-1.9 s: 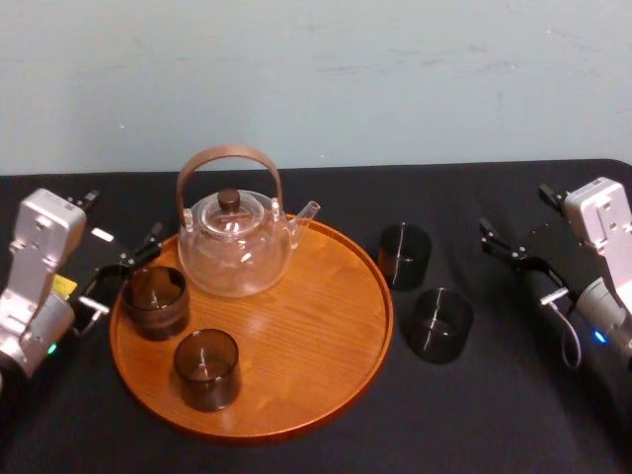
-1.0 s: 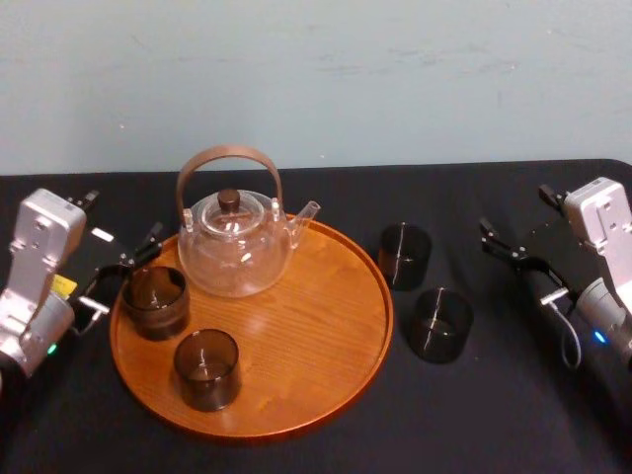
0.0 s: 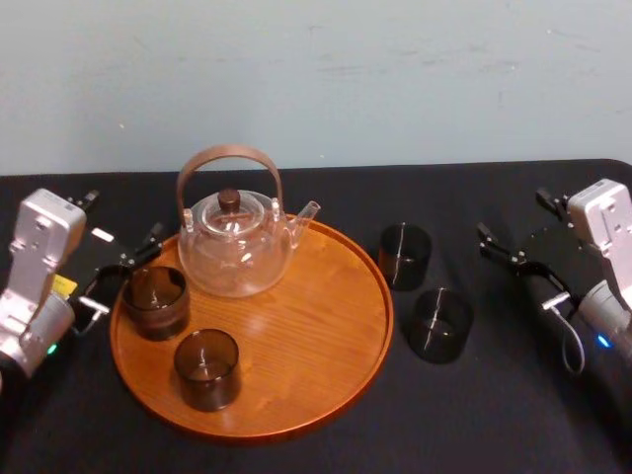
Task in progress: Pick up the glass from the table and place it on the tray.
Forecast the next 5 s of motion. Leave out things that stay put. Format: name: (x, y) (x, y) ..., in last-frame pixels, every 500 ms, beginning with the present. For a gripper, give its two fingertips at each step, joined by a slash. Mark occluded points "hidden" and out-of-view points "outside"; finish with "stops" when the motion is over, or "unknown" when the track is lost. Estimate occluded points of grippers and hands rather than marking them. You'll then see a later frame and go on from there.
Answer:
robot's right gripper: (484, 222)/(539, 192) (489, 240)/(544, 211) (497, 271)/(551, 242) (493, 305)/(543, 272) (486, 338)/(532, 299) (472, 353)/(516, 313) (462, 353)/(506, 316) (458, 347)/(503, 312) (447, 337)/(491, 302) (435, 331)/(478, 297) (426, 329)/(468, 295)

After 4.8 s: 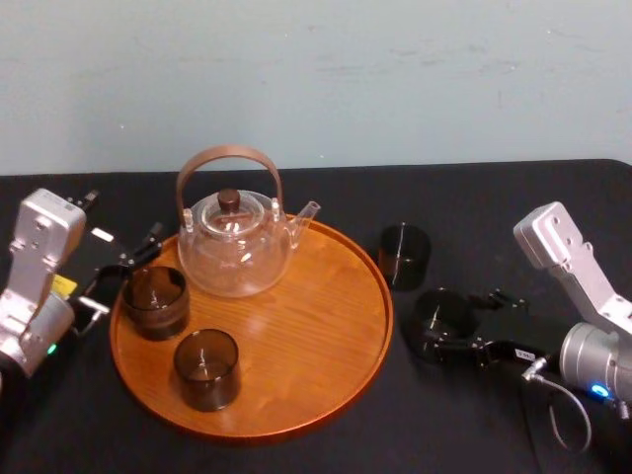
smoky glass cup: (440, 326) (440, 326) (439, 327) (438, 321) (436, 305) (434, 290) (394, 285) (363, 298) (336, 315) (315, 329) (316, 332)
robot's right gripper: (429, 332)/(471, 298) (423, 327)/(465, 294) (418, 331)/(460, 297) (421, 328)/(458, 297) (422, 324)/(459, 294) (423, 294)/(459, 260) (382, 288)/(413, 246) (322, 301)/(350, 256) (299, 322)/(325, 276) (301, 338)/(326, 292) (301, 338)/(326, 293)

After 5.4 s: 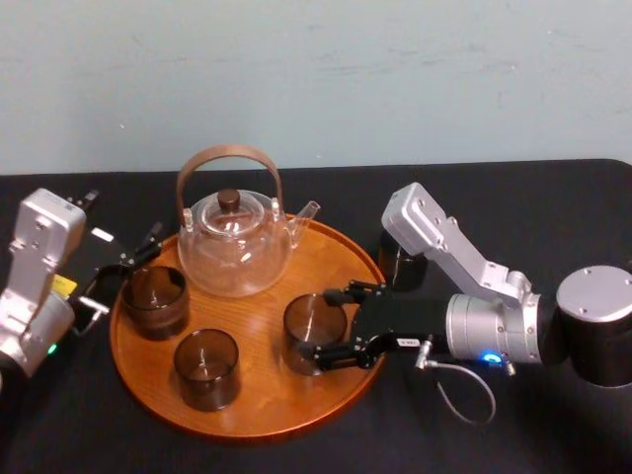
smoky glass cup: (315, 335) (315, 340) (315, 343) (315, 344) (315, 345) stops
robot's right gripper: (300, 341)/(325, 297) (300, 348)/(325, 304) (300, 350)/(325, 306) (301, 350)/(326, 306) (301, 352)/(328, 304) (300, 353)/(328, 304) (305, 344)/(332, 294) (331, 322)/(358, 271) (391, 290)/(426, 246) (437, 276)/(479, 241) (437, 280)/(479, 249)

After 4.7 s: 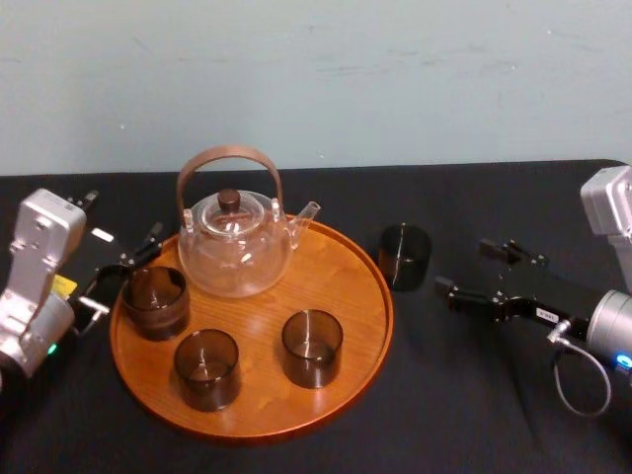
smoky glass cup: (404, 257) (404, 257) (404, 257) (404, 257) (404, 257) (404, 257) (404, 257) (404, 257) (404, 257) (405, 256) (408, 244)
robot's right gripper: (439, 277)/(481, 244) (437, 278)/(479, 248) (426, 269)/(468, 242) (419, 259)/(461, 233) (407, 255)/(448, 228) (394, 252)/(434, 225) (387, 251)/(426, 224) (387, 253)/(427, 227) stops

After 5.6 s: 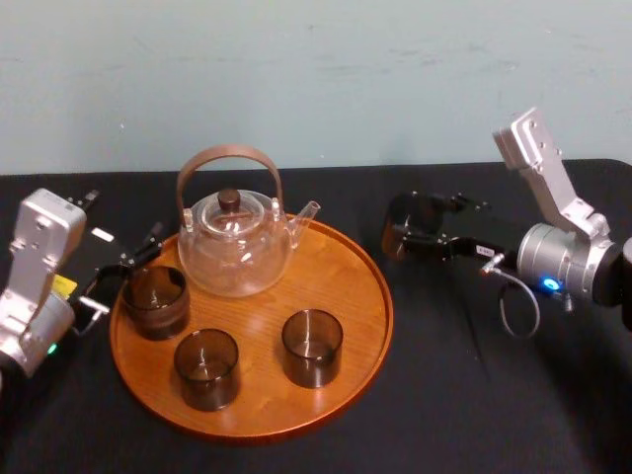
smoky glass cup: (412, 226) (379, 226) (347, 228) (334, 244) (332, 257) (336, 265) (338, 270) stops
robot's right gripper: (397, 226)/(433, 200) (376, 214)/(410, 183) (332, 231)/(363, 196) (319, 248)/(348, 213) (317, 259)/(346, 226) (321, 266)/(350, 233) (323, 273)/(351, 239) (322, 273)/(352, 238) (322, 274)/(354, 236) (333, 267)/(366, 228) (370, 247)/(406, 207)

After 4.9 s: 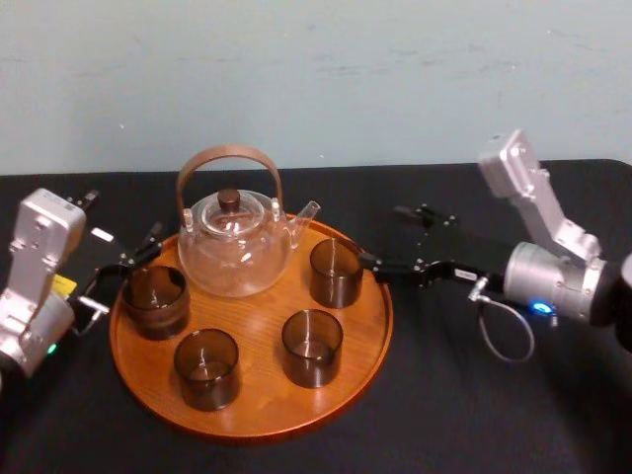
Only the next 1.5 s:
robot's right gripper: (362, 252)/(396, 212) (415, 222)/(460, 188) (440, 225)/(493, 200) (443, 231)/(496, 206)

